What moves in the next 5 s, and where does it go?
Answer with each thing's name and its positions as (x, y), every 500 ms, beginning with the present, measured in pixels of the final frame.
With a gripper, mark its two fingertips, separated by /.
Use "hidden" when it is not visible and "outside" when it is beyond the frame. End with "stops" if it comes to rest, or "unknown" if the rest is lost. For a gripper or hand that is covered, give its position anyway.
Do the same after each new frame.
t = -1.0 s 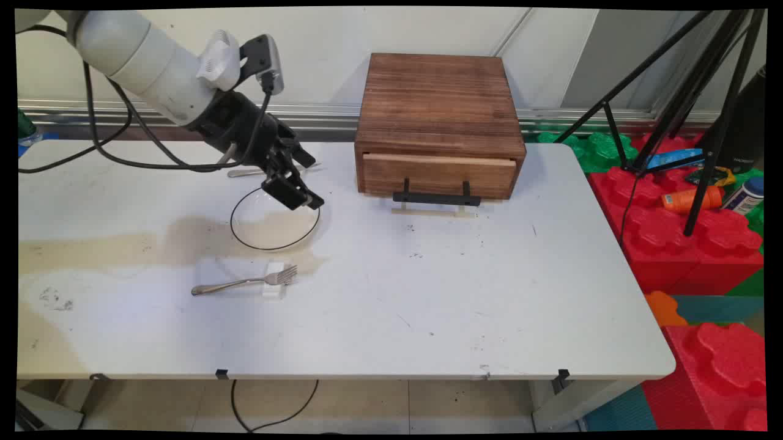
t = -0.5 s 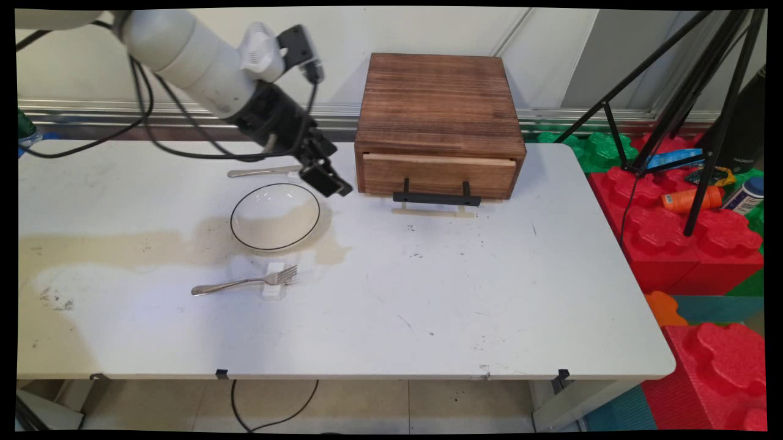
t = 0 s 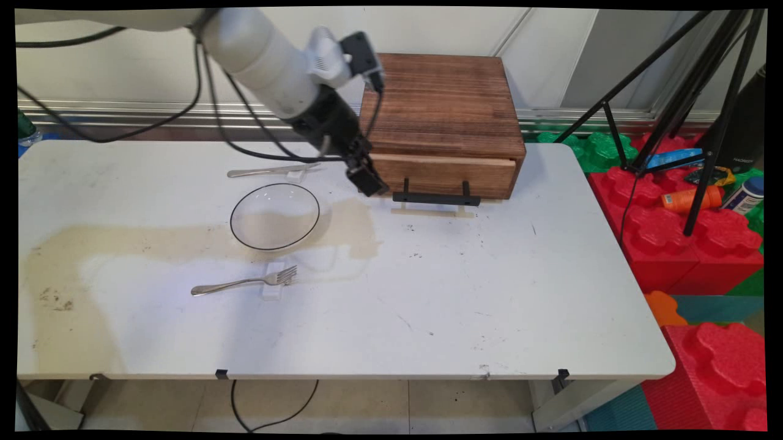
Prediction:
wooden drawer with black handle: (438, 132) (438, 132) (438, 132) (438, 134) (438, 136) (439, 144) (439, 153) (439, 167) (440, 181) (440, 194) (440, 207)
black robot gripper: (384, 192)/(369, 150) (410, 205)/(398, 165) (429, 218)/(420, 180) (438, 230)/(430, 191) (440, 241)/(433, 199) (437, 255)/(432, 211) (433, 270)/(429, 225) (429, 291)/(426, 243) (426, 312)/(424, 262) (424, 334)/(422, 281) (423, 356)/(421, 299)

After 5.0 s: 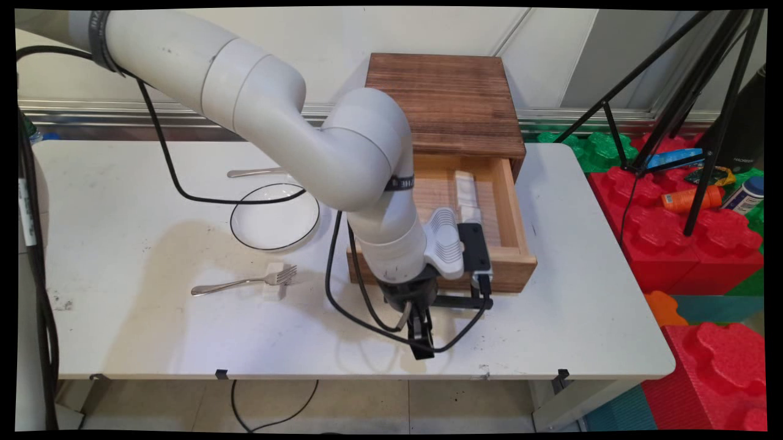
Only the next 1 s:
wooden drawer with black handle: (440, 207) (442, 218) (442, 225)
black robot gripper: (423, 356)/(421, 299) (423, 377)/(421, 316) (422, 387)/(420, 325)

